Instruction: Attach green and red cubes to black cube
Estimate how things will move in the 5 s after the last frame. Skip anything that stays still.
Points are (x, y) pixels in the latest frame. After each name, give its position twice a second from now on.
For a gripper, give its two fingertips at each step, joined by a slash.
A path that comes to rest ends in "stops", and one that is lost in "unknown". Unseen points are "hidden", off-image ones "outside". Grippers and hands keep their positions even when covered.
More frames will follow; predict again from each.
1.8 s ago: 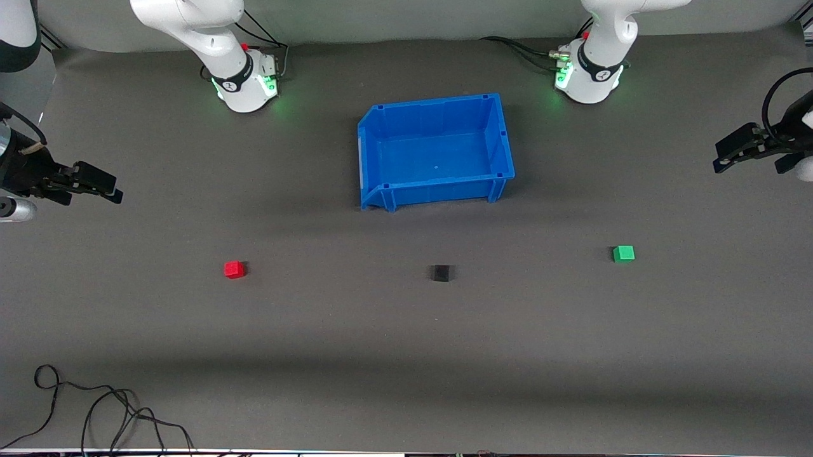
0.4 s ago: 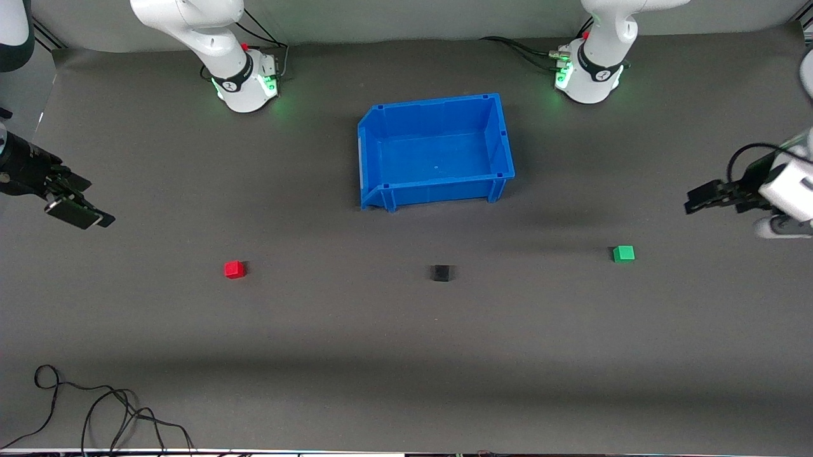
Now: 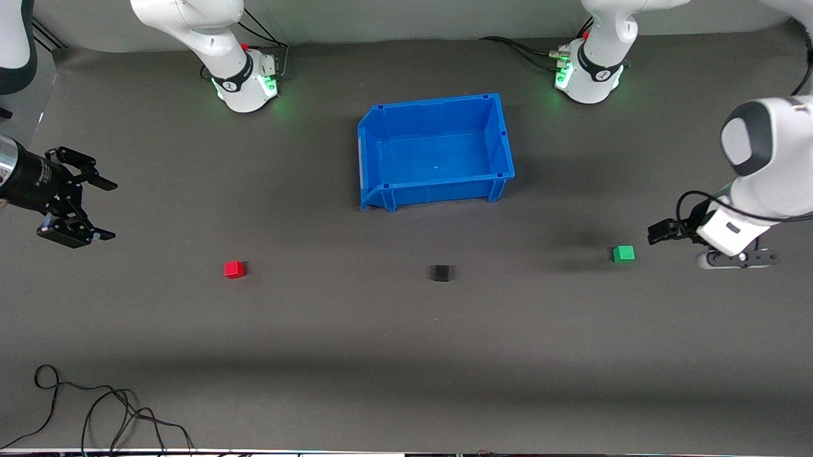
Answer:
red cube: (234, 269) (234, 269) (234, 269) (234, 269) (234, 269) (234, 273) (242, 279) (266, 282) (321, 278) (377, 275) (406, 273)
green cube: (624, 254) (624, 254) (624, 254) hidden hidden (626, 256) (603, 262) (574, 269) (546, 276) (497, 281) (473, 282)
robot's left gripper: (652, 241)/(691, 239) (614, 253)/(649, 254) (608, 255)/(638, 255) (607, 259)/(632, 260) (615, 262)/(629, 262) (618, 266)/(633, 265) (601, 272)/(615, 266) (576, 282)/(585, 269) (548, 288)/(551, 273) (493, 286)/(492, 272) (472, 288)/(470, 274)
robot's right gripper: (114, 190)/(112, 235) (142, 208)/(140, 252) (182, 235)/(180, 272) (216, 257)/(215, 289) (228, 260)/(227, 291) (233, 265)/(232, 285) (233, 273)/(232, 286) (265, 276)/(264, 291) (324, 273)/(323, 288) (382, 268)/(381, 283) (411, 267)/(409, 281)

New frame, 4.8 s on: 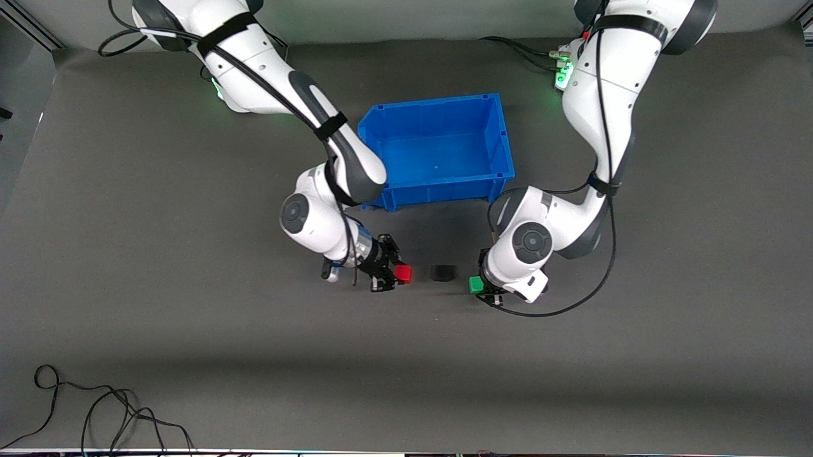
red cube: (403, 273) (412, 273) (422, 274) stops
green cube: (476, 284) (469, 280) (461, 275) stops
robot's left gripper: (482, 293)/(480, 279) (464, 283)/(462, 269) (463, 282)/(461, 268) (462, 282)/(460, 268) (462, 292)/(458, 263) (487, 280)/(491, 243) (563, 267)/(582, 230) (668, 227)/(706, 199) (715, 196)/(762, 178) (721, 184)/(775, 176) (718, 176)/(775, 174)
robot's right gripper: (403, 268)/(401, 283) (420, 268)/(418, 282) (424, 267)/(422, 281) (425, 268)/(423, 283) (418, 268)/(414, 300) (371, 265)/(374, 301) (278, 254)/(293, 290) (201, 241)/(228, 272) (130, 212)/(169, 229) (62, 208)/(109, 213) (51, 206)/(101, 206)

